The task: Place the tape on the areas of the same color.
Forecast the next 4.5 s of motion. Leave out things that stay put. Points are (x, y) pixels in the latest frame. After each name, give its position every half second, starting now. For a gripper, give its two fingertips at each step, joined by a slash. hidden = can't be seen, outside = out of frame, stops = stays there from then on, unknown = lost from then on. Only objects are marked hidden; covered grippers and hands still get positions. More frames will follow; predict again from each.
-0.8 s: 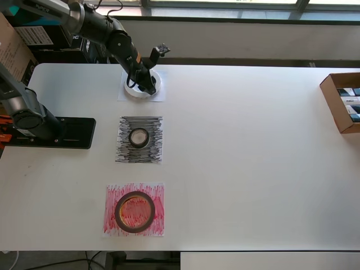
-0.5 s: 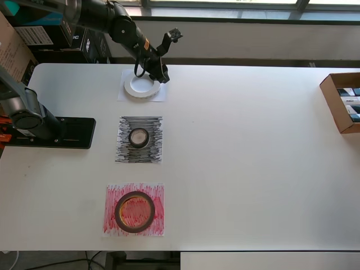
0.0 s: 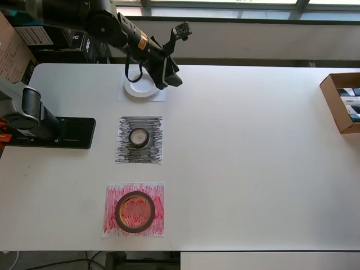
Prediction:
robot's right gripper: (176, 72)/(178, 80) (154, 76)/(156, 82) (131, 78)/(132, 79) (113, 72)/(114, 73) (100, 80)/(100, 81) (93, 79)/(92, 80) (96, 77)/(95, 78) stops

